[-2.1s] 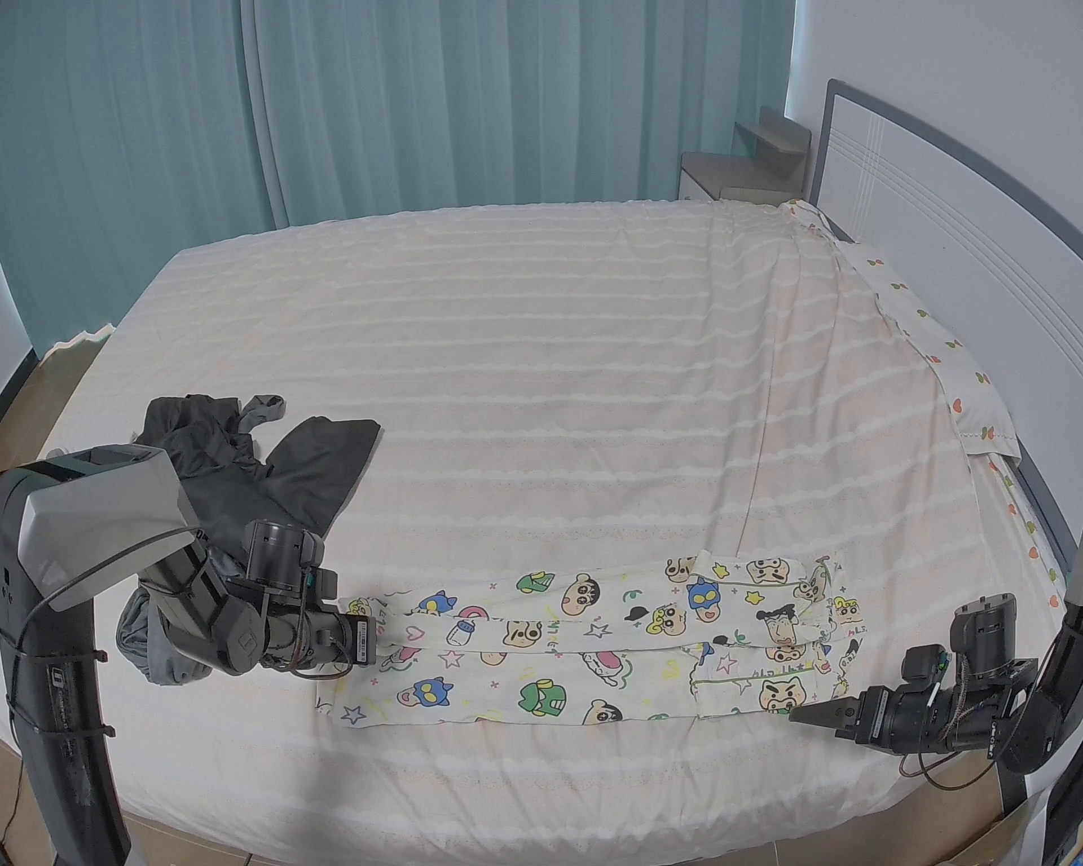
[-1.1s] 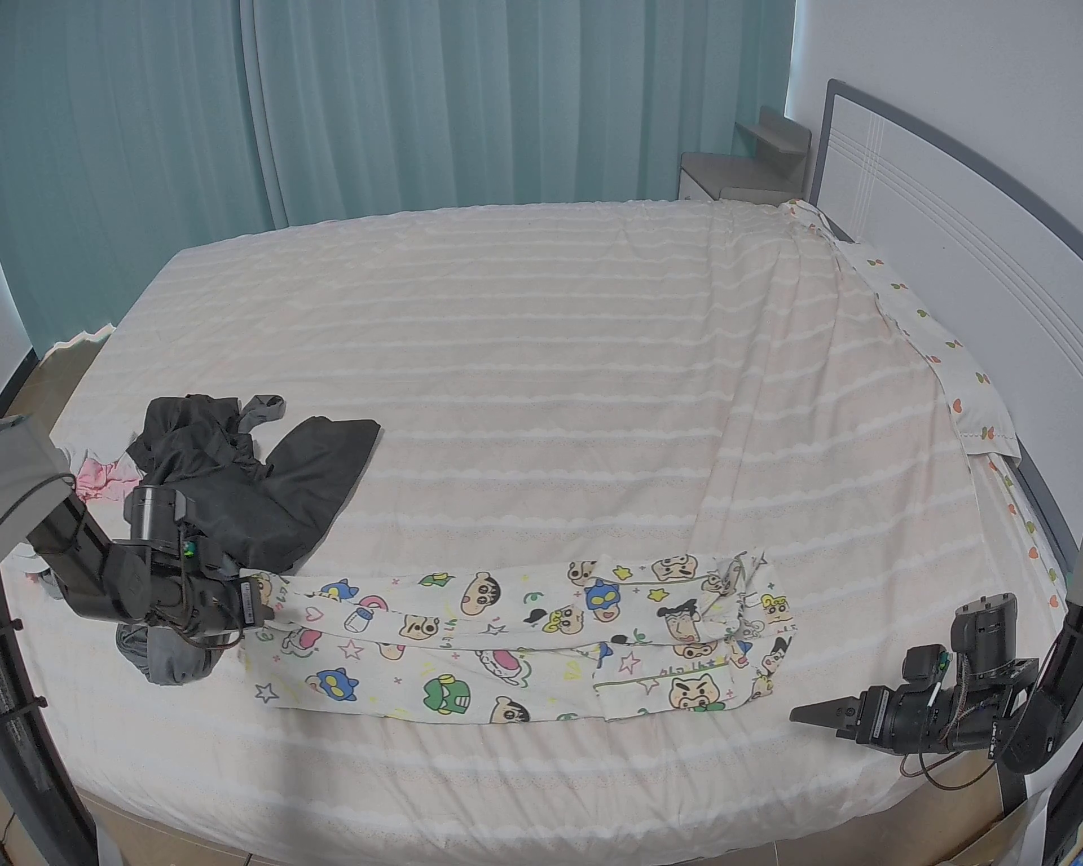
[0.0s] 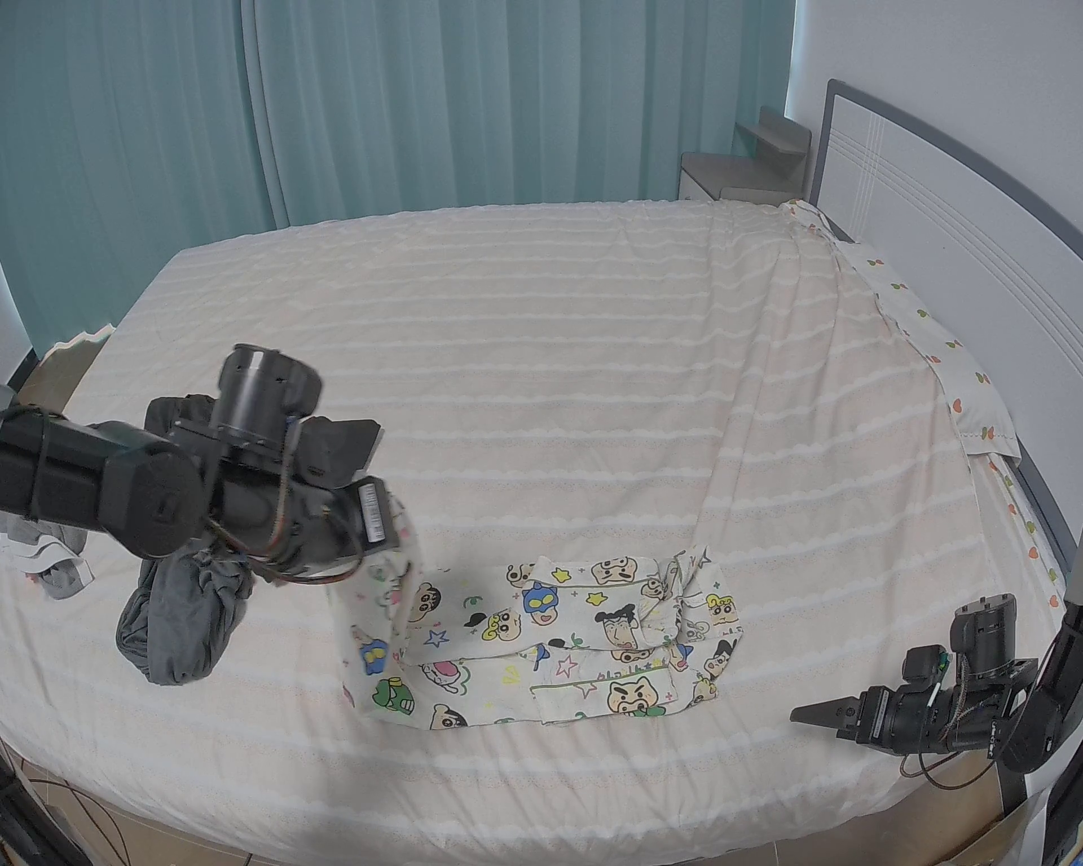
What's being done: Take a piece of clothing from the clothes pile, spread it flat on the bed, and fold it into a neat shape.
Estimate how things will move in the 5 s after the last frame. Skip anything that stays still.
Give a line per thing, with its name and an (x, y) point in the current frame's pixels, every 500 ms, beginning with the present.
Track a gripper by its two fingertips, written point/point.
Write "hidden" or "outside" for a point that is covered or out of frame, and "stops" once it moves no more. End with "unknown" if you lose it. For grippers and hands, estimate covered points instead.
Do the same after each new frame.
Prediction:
white cartoon-print shirt: (525, 633) (556, 629) (588, 626) (601, 627) (606, 636) stops
robot's left gripper: (388, 538)/(394, 536) (583, 518)/(589, 515) (648, 520)/(654, 518) (674, 498)/(682, 494) (632, 485)/(711, 426) (527, 511)/(599, 450) (350, 664)/(387, 601) (302, 698)/(315, 639) (303, 721)/(318, 666) stops
robot's right gripper: (794, 707)/(839, 723) (795, 706)/(840, 723) (795, 706)/(840, 722) (794, 706)/(839, 723) (795, 707)/(840, 723) (796, 704)/(840, 720) (777, 633)/(821, 649) (712, 557)/(761, 582) (704, 569)/(754, 591) (696, 583)/(747, 604) (720, 590)/(723, 591)

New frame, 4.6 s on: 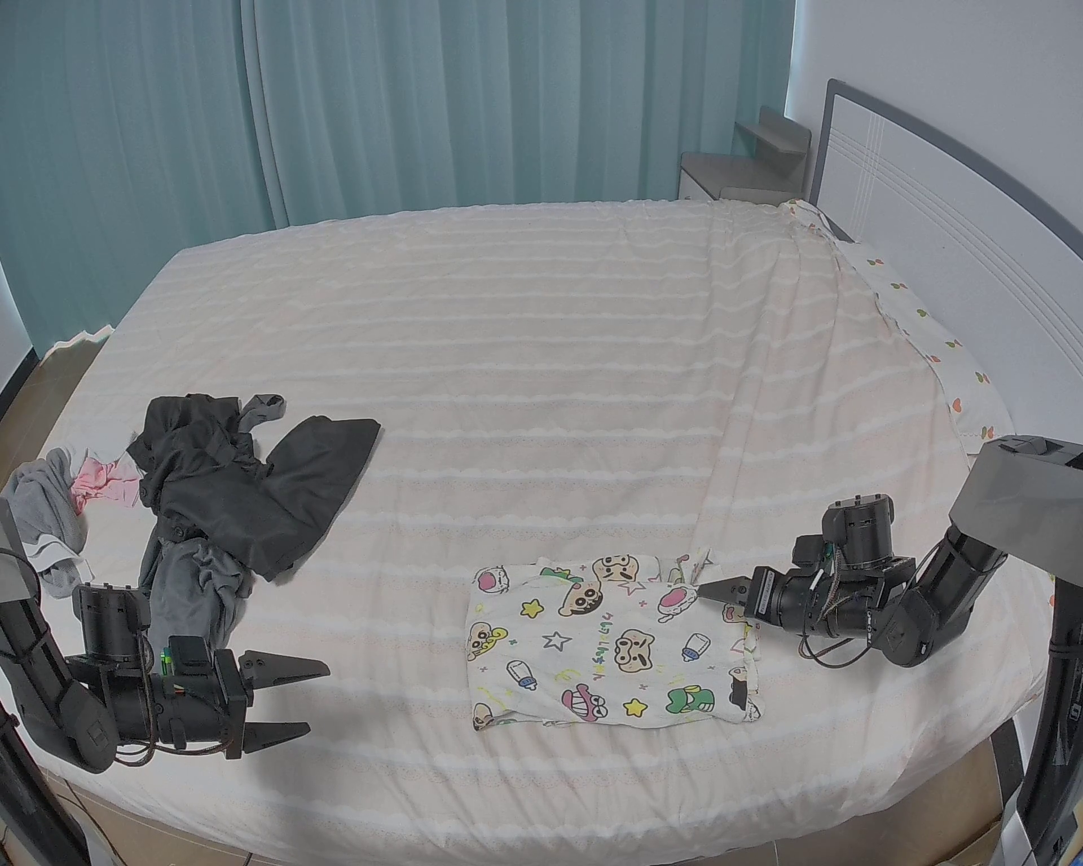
robot's left gripper: (304, 723)/(319, 668) (304, 723)/(319, 667) (304, 723)/(319, 668) (304, 723)/(320, 668) (305, 724)/(321, 669) (305, 725)/(322, 671) (306, 727)/(323, 675) (306, 727)/(324, 675) (319, 643)/(366, 602) (429, 625)/(498, 598) (457, 660)/(527, 639)
robot's right gripper: (699, 583)/(741, 600) (726, 584)/(728, 585) (733, 530)/(735, 531) (725, 499)/(727, 501) (709, 518)/(759, 538) (674, 510)/(733, 531) (666, 552)/(723, 580) (711, 561)/(764, 592) (729, 572)/(781, 598) (721, 590)/(774, 610) (693, 601)/(747, 618)

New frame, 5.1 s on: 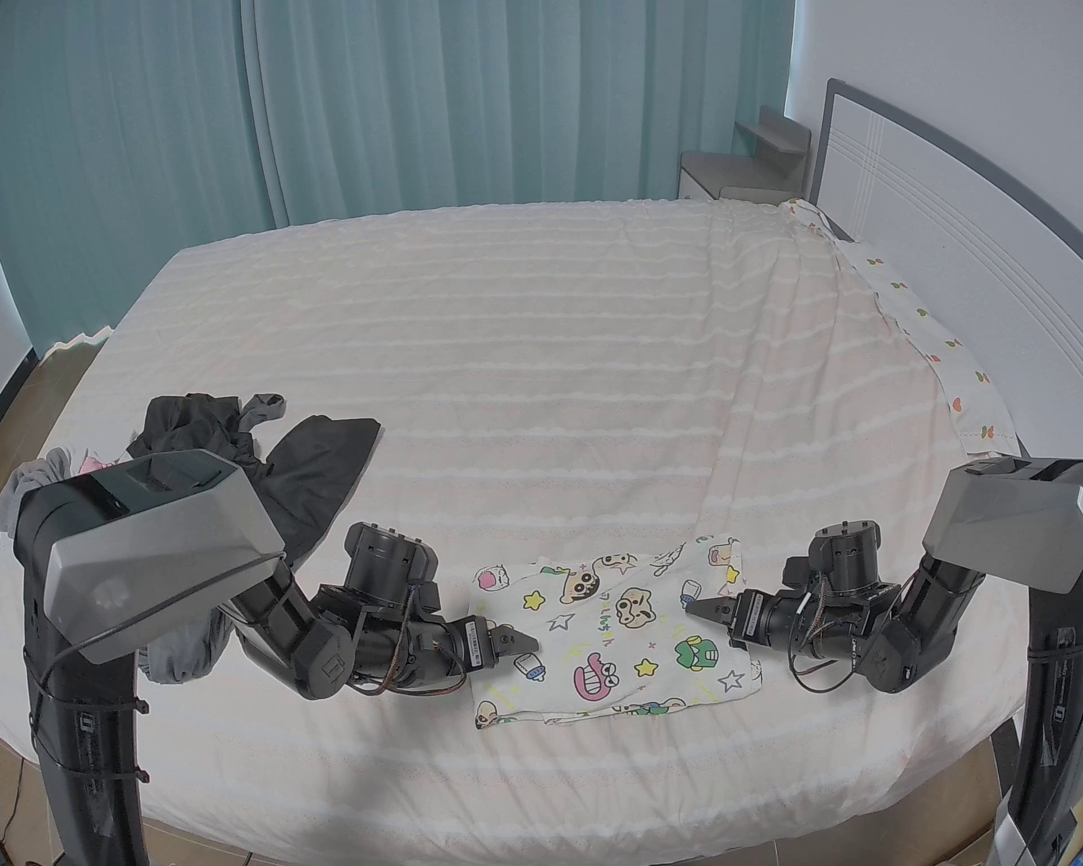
white cartoon-print shirt: (619, 634) (618, 634) (616, 636) (620, 628) (624, 619) (633, 616) (641, 617) (644, 624) (646, 636) (648, 648) (645, 653)
robot's left gripper: (462, 661)/(531, 640) (485, 658)/(552, 640) (520, 651)/(523, 650) (527, 627)/(531, 625) (548, 614)/(552, 612) (561, 616)/(566, 614) (574, 617)/(578, 615) (585, 620)/(589, 618) (577, 632)/(581, 630) (574, 649)/(579, 647) (533, 677)/(605, 648)
robot's right gripper: (688, 599)/(742, 616) (660, 609)/(711, 622) (669, 618)/(673, 619) (672, 603)/(676, 604) (676, 596)/(680, 597) (685, 592)/(688, 593) (688, 591)/(691, 592) (697, 593)/(700, 593) (701, 608)/(705, 609) (700, 625)/(703, 626) (680, 626)/(731, 639)

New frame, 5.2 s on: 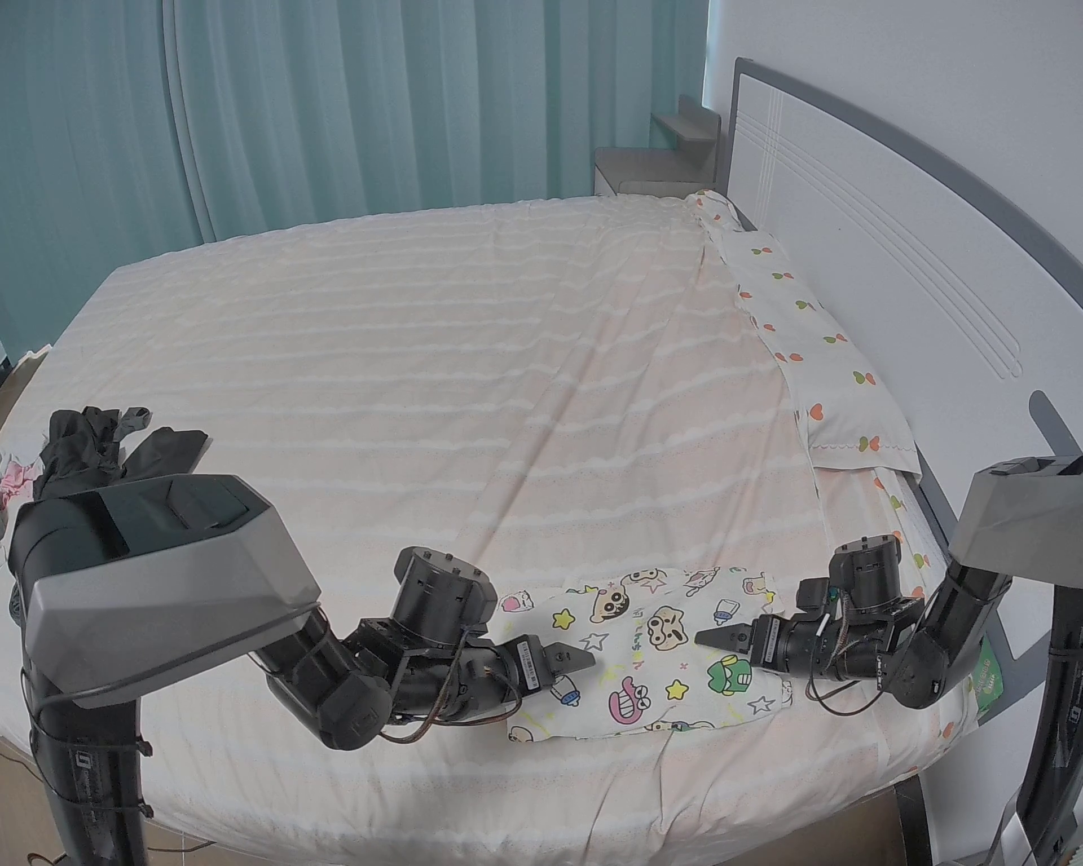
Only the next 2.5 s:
robot's left gripper: (515, 683)/(588, 654) (423, 630)/(489, 586) (281, 585)/(338, 533) (66, 602)/(94, 579) (12, 718)/(65, 730) (52, 729)/(129, 772)
robot's right gripper: (697, 630)/(748, 645) (780, 591)/(825, 614) (887, 528)/(922, 556) (1013, 586)/(1032, 586) (1016, 734)/(1063, 674) (1020, 725)/(1074, 691)

